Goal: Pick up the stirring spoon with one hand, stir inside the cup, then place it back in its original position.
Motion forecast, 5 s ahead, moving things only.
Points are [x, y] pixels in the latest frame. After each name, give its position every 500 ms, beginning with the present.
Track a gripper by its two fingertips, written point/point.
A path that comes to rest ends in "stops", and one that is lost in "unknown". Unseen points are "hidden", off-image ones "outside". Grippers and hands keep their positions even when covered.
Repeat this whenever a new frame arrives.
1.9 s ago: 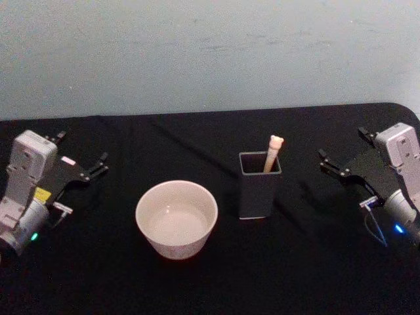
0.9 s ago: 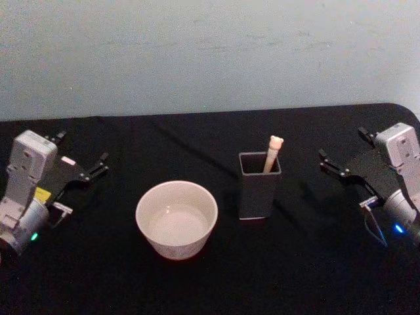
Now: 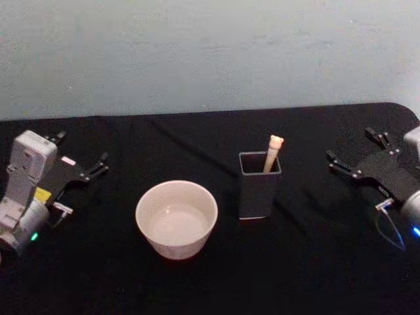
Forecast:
metal spoon with beige bear handle: [265, 175] [265, 175] [265, 175] [265, 175] [265, 175] [265, 175] [265, 175] [265, 175] [265, 175] [266, 174] [267, 166]
robot's right gripper: [332, 154]/[369, 132] [319, 180]/[349, 151] [293, 187]/[319, 157] [278, 169]/[303, 143] [267, 158]/[292, 134] [264, 155]/[289, 132] [265, 155]/[290, 132] [267, 152]/[286, 134] [274, 146]/[281, 140] [275, 146]/[281, 140] [276, 139]/[281, 134]

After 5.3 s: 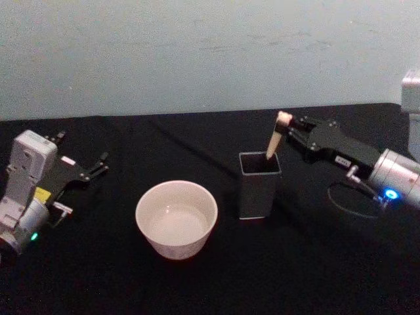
metal spoon with beige bear handle: [270, 154] [262, 114] [231, 122] [197, 172] [180, 199] [169, 197] [171, 176] [192, 187] [185, 203] [172, 204] [171, 185]
robot's right gripper: [281, 123]/[287, 118] [288, 67]/[294, 62] [244, 85]/[248, 79] [200, 148]/[203, 140] [182, 176]/[186, 167] [165, 174]/[168, 166] [168, 146]/[172, 139] [191, 156]/[195, 148] [193, 182]/[196, 174] [167, 185]/[171, 176] [168, 153]/[172, 146]

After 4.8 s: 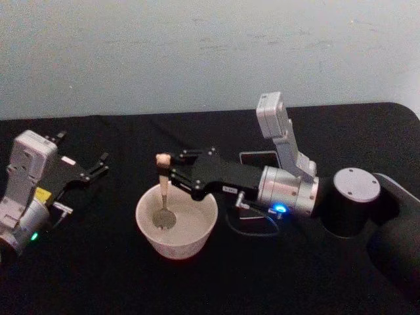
metal spoon with beige bear handle: [164, 192] [182, 173] [181, 194] [180, 214] [168, 192] [177, 195] [191, 205] [182, 211] [168, 200] [181, 184] [189, 185]
robot's right gripper: [163, 164]/[167, 157] [181, 146]/[186, 139] [198, 168]/[202, 161] [182, 189]/[186, 181] [163, 168]/[167, 160] [186, 149]/[191, 142] [206, 174]/[210, 166] [180, 189]/[184, 180] [166, 171]/[170, 163] [186, 159]/[190, 152] [197, 159]/[201, 152]

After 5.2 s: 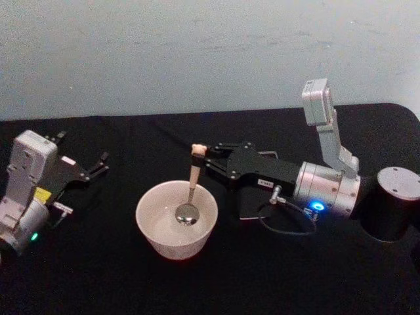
metal spoon with beige bear handle: [192, 186] [197, 169] [222, 140] [253, 118] [274, 122] [271, 143] [265, 164] [263, 173] [262, 176] stops
robot's right gripper: [197, 155]/[201, 149] [203, 137]/[208, 131] [230, 102]/[235, 97] [272, 82]/[278, 78] [296, 87]/[302, 83] [284, 111]/[290, 107] [275, 132]/[281, 128] [273, 142]/[278, 139] [273, 147]/[278, 143] stops

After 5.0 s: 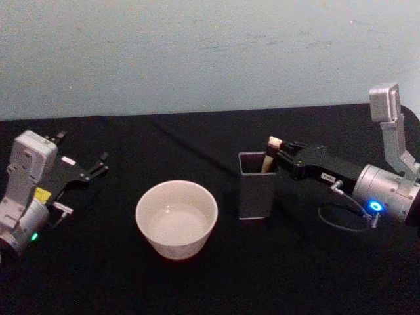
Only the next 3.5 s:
robot's right gripper: [272, 148]/[277, 144] [268, 150]/[279, 142] [262, 154]/[285, 139] [272, 128]/[299, 114] [301, 113]/[338, 100] [298, 153]/[334, 137] stops

